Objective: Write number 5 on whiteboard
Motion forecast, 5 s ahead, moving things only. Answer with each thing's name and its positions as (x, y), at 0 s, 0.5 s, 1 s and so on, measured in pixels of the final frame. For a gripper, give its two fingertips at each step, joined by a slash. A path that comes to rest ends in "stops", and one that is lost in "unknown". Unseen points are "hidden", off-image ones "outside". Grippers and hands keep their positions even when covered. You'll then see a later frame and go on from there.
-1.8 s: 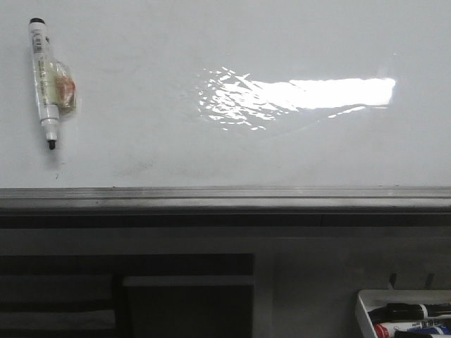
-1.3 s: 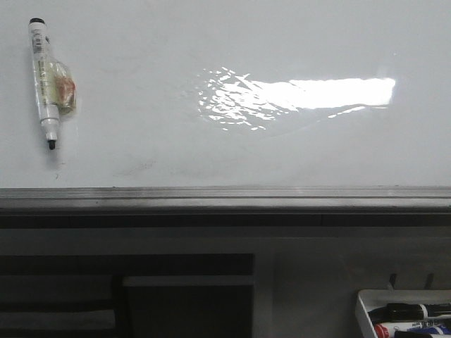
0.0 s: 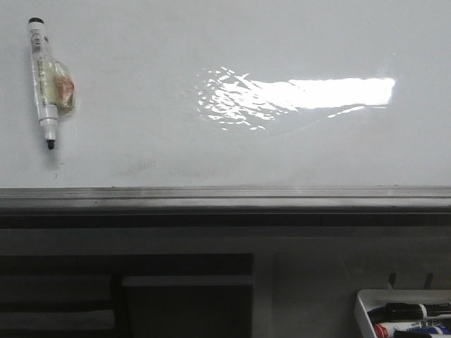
white marker with black tip and taped red magnet: (46, 82) (46, 82) (46, 82) (46, 82) (46, 82) (46, 82) (53, 78) (84, 71) (134, 75) (151, 95) (157, 113)
robot's left gripper: outside outside outside outside outside (49, 100)/(82, 92) (88, 108)/(110, 103) (111, 119)/(118, 118) (145, 122)/(150, 131) (163, 131)/(165, 143) (162, 135)/(165, 148)
robot's right gripper: outside outside outside outside outside outside outside outside outside (256, 112)/(294, 101) (211, 124)/(228, 119)

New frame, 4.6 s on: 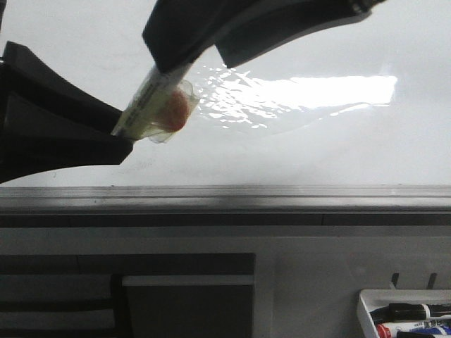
white marker with black tip and taped red magnet: (152, 97) (158, 117) (163, 123) (162, 76) (161, 28) (164, 6) (182, 29) (182, 52) (155, 34) (173, 0) (202, 0)
robot's left gripper: (163, 133)/(165, 146) (162, 137)/(164, 150) (158, 104)/(171, 162) (29, 1)/(56, 42) outside/(19, 10) outside/(18, 11) outside/(18, 10) outside/(18, 10) outside/(18, 10) outside/(18, 13) outside/(17, 18)
robot's right gripper: (234, 111)/(275, 100) (212, 129)/(226, 125) (224, 161)/(237, 156) (237, 48)/(249, 49) (229, 8)/(241, 10) outside (222, 56)/(233, 58) (233, 105)/(244, 105) outside/(227, 2) outside/(228, 0) outside

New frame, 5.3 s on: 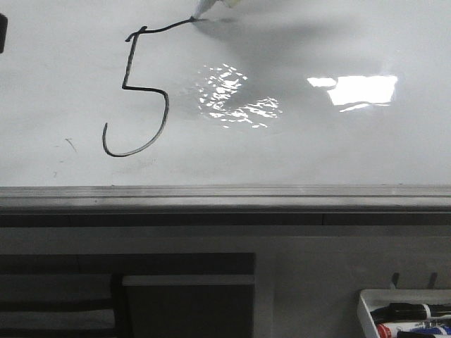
white marker with black tip and taped red magnet: (227, 0) (152, 13) (124, 21) (108, 21) (46, 38) (36, 77) (46, 74) stops
robot's left gripper: outside/(18, 10) (104, 21)/(132, 55) (143, 52)/(153, 66) (149, 57)/(155, 65) (71, 67)/(80, 64) (75, 112)/(84, 108) (83, 110)/(94, 106) (46, 88)/(77, 73) outside stops
robot's right gripper: outside (184, 14)/(197, 16) (179, 22)/(193, 24) (165, 9)/(196, 14) outside outside outside outside outside outside outside

